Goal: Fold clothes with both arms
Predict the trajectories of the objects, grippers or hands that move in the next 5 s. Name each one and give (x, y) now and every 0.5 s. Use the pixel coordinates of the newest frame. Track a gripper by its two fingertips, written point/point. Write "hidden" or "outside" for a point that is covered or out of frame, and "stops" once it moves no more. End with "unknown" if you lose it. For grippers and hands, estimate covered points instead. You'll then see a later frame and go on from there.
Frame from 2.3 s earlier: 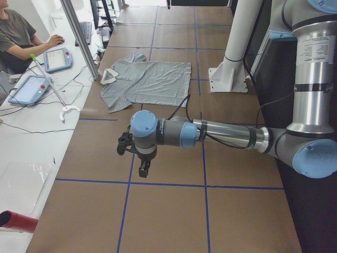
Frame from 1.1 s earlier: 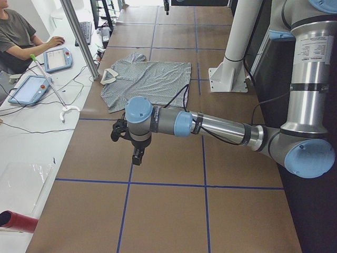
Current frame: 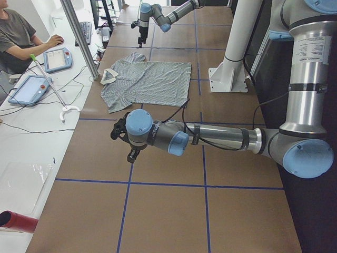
robot's left gripper: (134, 158)/(143, 141) (134, 157)/(144, 141) (135, 157)/(144, 141) (135, 157)/(144, 141) (135, 156)/(144, 140) (135, 155)/(144, 139) (136, 154)/(145, 138) (136, 154)/(145, 137) (131, 144)/(139, 128) (128, 117)/(133, 103) (120, 111)/(123, 101)
robot's right gripper: (141, 49)/(145, 46) (135, 53)/(139, 50) (134, 55)/(138, 52) (136, 54)/(136, 54) (134, 55)/(134, 55) (133, 60)/(133, 60) (128, 64)/(128, 64) (126, 64)/(126, 64) (123, 62)/(128, 59) (129, 53)/(136, 51) (138, 44)/(144, 42)

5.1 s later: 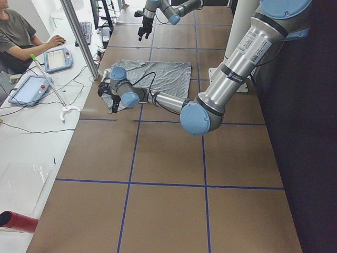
robot's left gripper: (117, 112)/(120, 102) (112, 115)/(114, 108) (111, 116)/(113, 111) (109, 114)/(112, 109) (109, 114)/(111, 110) (110, 109)/(110, 109) (114, 93)/(115, 93) (118, 86)/(118, 86) (116, 87)/(116, 87) (119, 85)/(120, 82) (138, 84)/(140, 73)
robot's right gripper: (140, 43)/(146, 41) (142, 41)/(148, 39) (142, 41)/(148, 39) (142, 41)/(148, 39) (142, 41)/(148, 39) (142, 41)/(148, 39) (143, 42)/(149, 40) (143, 42)/(148, 40) (143, 42)/(148, 40) (143, 43)/(149, 41) (156, 51)/(162, 49)

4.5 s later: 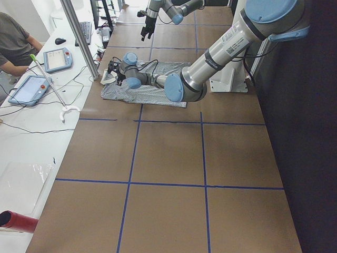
robot's left gripper: (120, 84)/(120, 82) (140, 83)/(142, 73) (152, 82)/(153, 72) (152, 84)/(152, 73) (152, 84)/(152, 73) (152, 84)/(152, 73) (152, 84)/(152, 73) (163, 86)/(163, 75) (182, 97)/(179, 87) (191, 101)/(188, 92) (191, 102)/(188, 94)
robot's right gripper: (144, 43)/(149, 41) (158, 52)/(164, 50) (181, 63)/(186, 60) (185, 66)/(190, 62) (187, 66)/(192, 63) (188, 66)/(191, 64) (190, 65)/(190, 65) (191, 60)/(191, 60) stops

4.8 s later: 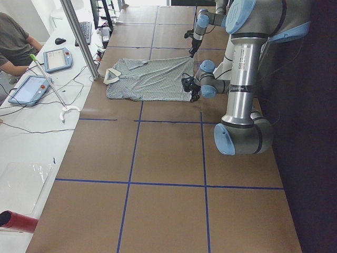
striped polo shirt: (151, 80) (151, 80) (151, 80) (151, 80) (151, 80) (153, 79) (154, 78) (148, 77) (144, 77) (141, 77) (140, 77)
robot's left gripper: (191, 102)/(188, 93) (191, 103)/(188, 96) (191, 103)/(189, 97) (190, 101)/(190, 100) (192, 95)/(192, 94) (201, 85)/(201, 84) (185, 79)/(185, 79) (155, 83)/(155, 82) (135, 89)/(135, 89) (128, 93)/(128, 93) (125, 94)/(125, 93)
robot's right gripper: (192, 58)/(192, 58) (192, 58)/(192, 58) (192, 58)/(192, 58) (192, 58)/(192, 58) (193, 58)/(193, 58) (197, 51)/(198, 51) (182, 49)/(182, 49) (157, 50)/(157, 50) (142, 51)/(142, 51) (137, 53)/(137, 53) (135, 54)/(135, 54)

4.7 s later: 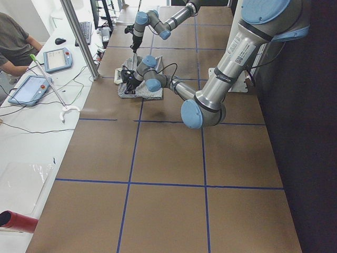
robot's left gripper: (126, 94)/(126, 94) (125, 95)/(125, 95) (124, 96)/(124, 94) (124, 92)/(123, 89) (125, 90)/(124, 86) stops
robot's right gripper: (136, 54)/(136, 53) (135, 55)/(135, 55) (135, 57)/(137, 56) (141, 54)/(144, 52) (153, 55)/(157, 53) (158, 58)/(162, 57) (160, 60)/(163, 58) (170, 57)/(170, 57) (176, 56)/(176, 56) (162, 59)/(166, 59) (159, 59)/(164, 59)

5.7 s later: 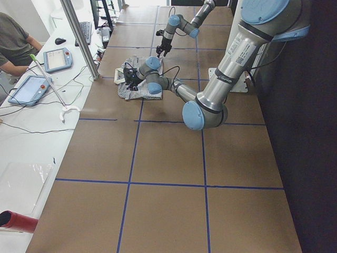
striped polo shirt: (140, 77) (140, 77) (140, 77) (140, 77) (158, 72) (174, 66) stops
robot's left gripper: (128, 90)/(127, 86) (128, 90)/(127, 86) (128, 90)/(127, 86) (128, 89)/(127, 85) (134, 83)/(134, 79) (147, 78)/(146, 73) (165, 78)/(164, 74) (178, 88)/(176, 83) (179, 91)/(177, 85) stops
robot's right gripper: (159, 59)/(164, 58) (159, 59)/(165, 58) (161, 59)/(163, 59) (163, 59)/(163, 59) (182, 54)/(182, 54) (205, 52)/(205, 52) (205, 52)/(208, 49) (184, 44)/(191, 42) (177, 41)/(184, 39) stops

